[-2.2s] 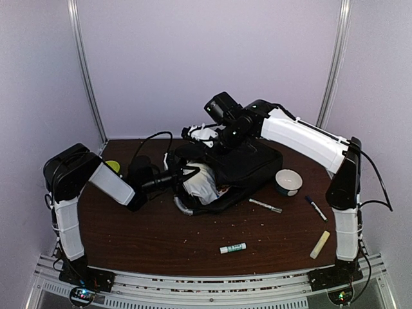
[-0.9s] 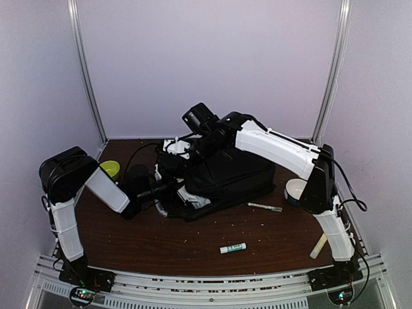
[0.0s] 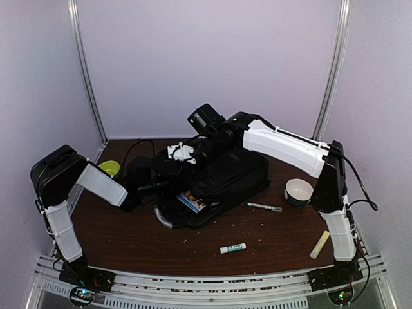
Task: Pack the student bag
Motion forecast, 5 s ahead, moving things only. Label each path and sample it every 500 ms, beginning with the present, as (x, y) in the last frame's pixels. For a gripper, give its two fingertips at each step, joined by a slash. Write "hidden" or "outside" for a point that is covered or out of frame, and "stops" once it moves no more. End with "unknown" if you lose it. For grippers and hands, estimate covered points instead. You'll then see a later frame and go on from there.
black backpack: (210, 182) (203, 184) (192, 185) (195, 177) (200, 174) (201, 174) (201, 174) (201, 174) (199, 175) (196, 176) (196, 176)
colorful book: (203, 192) (200, 192) (189, 191) (192, 184) hidden hidden hidden hidden hidden hidden hidden
robot's left gripper: (190, 181)/(193, 172) (176, 199)/(183, 191) (152, 222)/(161, 220) (163, 218)/(173, 218) (140, 193)/(151, 192) (154, 202)/(164, 204) (162, 199)/(170, 203) (168, 201)/(168, 201) (164, 209)/(164, 209) (187, 220)/(187, 220) (199, 221)/(202, 225)
robot's right gripper: (179, 177)/(179, 177) (181, 181)/(181, 181) (186, 192)/(186, 192) (199, 186)/(199, 186) (224, 192)/(224, 192) (229, 199)/(230, 189) (233, 206)/(234, 196) (214, 190)/(216, 180) (192, 189)/(196, 183) (190, 187)/(195, 183) (217, 170)/(223, 166)

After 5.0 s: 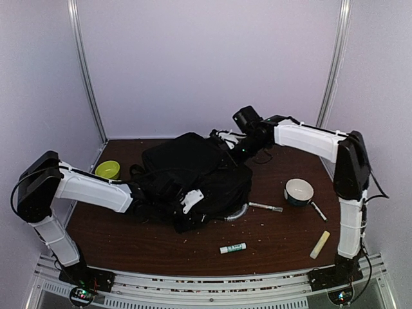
robot's left gripper: (199, 221)/(202, 225) (179, 205)/(186, 215) (173, 204)/(181, 211) (180, 207)/(187, 213) (181, 207)/(188, 213) (186, 205)/(193, 216) (195, 203)/(199, 218) (196, 201)/(199, 214) (201, 206)/(202, 207) (204, 203)/(204, 203) (206, 202)/(207, 202)
robot's right gripper: (217, 170)/(223, 166) (226, 212)/(231, 205) (203, 232)/(209, 223) (204, 227)/(211, 221) (207, 218)/(207, 218) (216, 216)/(216, 216) (221, 218)/(221, 218) (211, 222)/(217, 217) (214, 219)/(222, 213) (218, 214)/(227, 208) (216, 213)/(225, 207)

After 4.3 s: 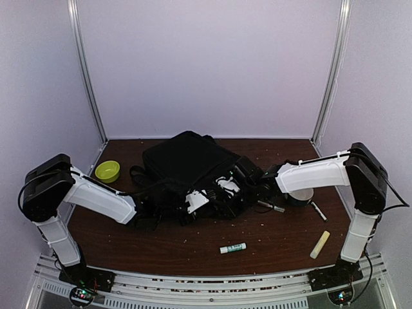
black backpack: (194, 174) (194, 174) (194, 174) (194, 174) (194, 175) (195, 177) (192, 178) (191, 180) (191, 183) stops
robot's left gripper: (204, 204)/(204, 204) (206, 202)/(206, 202) (208, 201)/(208, 201) (210, 200)/(211, 200) (210, 202)/(210, 203) (201, 208)/(201, 208) (184, 205)/(184, 205) (159, 201)/(168, 210) (187, 207)/(194, 220) (201, 208)/(203, 215) (200, 211)/(200, 211)
robot's right gripper: (217, 216)/(226, 210) (218, 212)/(226, 207) (219, 210)/(221, 209) (225, 207)/(226, 207) (228, 211)/(229, 210) (244, 208)/(245, 208) (248, 197)/(248, 197) (231, 216)/(232, 215) (224, 225)/(224, 225) (224, 225)/(224, 225) (238, 213)/(238, 213)

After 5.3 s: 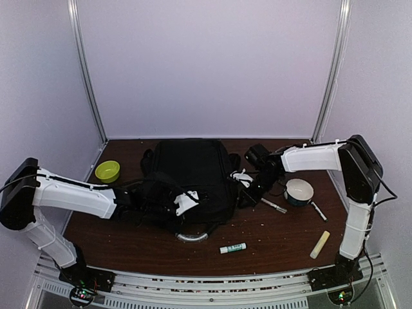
green and white glue stick: (233, 248) (233, 248) (233, 248) (233, 248) (233, 248) (233, 248) (233, 248) (233, 248) (233, 243) (236, 212) (236, 203)
robot's left gripper: (195, 214)/(195, 214) (193, 215)/(193, 215) (195, 215)/(195, 215) (206, 205)/(207, 209) (178, 149)/(192, 162) (160, 132)/(177, 143) (153, 144)/(169, 154) (160, 145)/(174, 156) (169, 147)/(181, 161) (183, 172)/(191, 189) (182, 172)/(187, 184)
robot's right gripper: (240, 206)/(240, 206) (240, 198)/(240, 197) (246, 193)/(250, 189) (260, 171)/(266, 164) (265, 168)/(269, 156) (245, 242)/(242, 231) (245, 250)/(242, 238) (237, 253)/(235, 242) (238, 250)/(237, 245) (241, 216)/(241, 210) (243, 210)/(243, 204)

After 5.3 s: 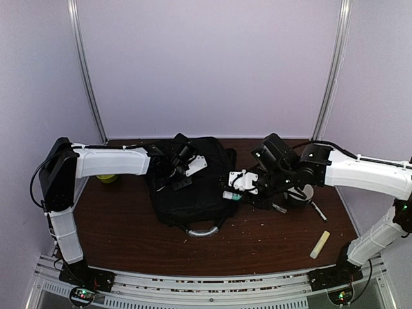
black backpack: (192, 183) (195, 186) (196, 188) stops
green and white glue stick: (236, 197) hidden hidden hidden (188, 190) stops
robot's left gripper: (185, 175)/(185, 176) (190, 174)/(190, 175) (190, 173)/(190, 173) (192, 172)/(193, 172) (193, 170)/(193, 171) (193, 173)/(193, 173) stops
robot's right gripper: (240, 202)/(240, 197) (217, 183)/(218, 177) (208, 192)/(208, 187) (208, 181)/(209, 175) (213, 185)/(215, 172) (238, 194)/(241, 180) (269, 204)/(271, 197) (269, 203)/(271, 198) (270, 206)/(272, 200) (268, 204)/(271, 199) (269, 210)/(272, 205)

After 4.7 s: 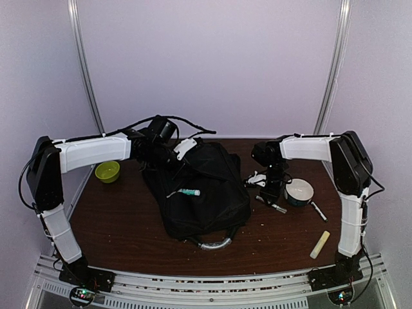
silver marker pen: (271, 205) (270, 207) (272, 214) (272, 216) (270, 215) (267, 195) (242, 183) (201, 193) (186, 195) hidden hidden
robot's right gripper: (269, 206)/(271, 200) (269, 211)/(272, 206) (272, 220)/(274, 217) (271, 221)/(274, 217) (270, 218)/(271, 216) (269, 199)/(270, 197) (242, 180)/(243, 177) (203, 194)/(203, 191) (186, 196)/(186, 193) (186, 198)/(186, 195) (192, 190)/(192, 187)

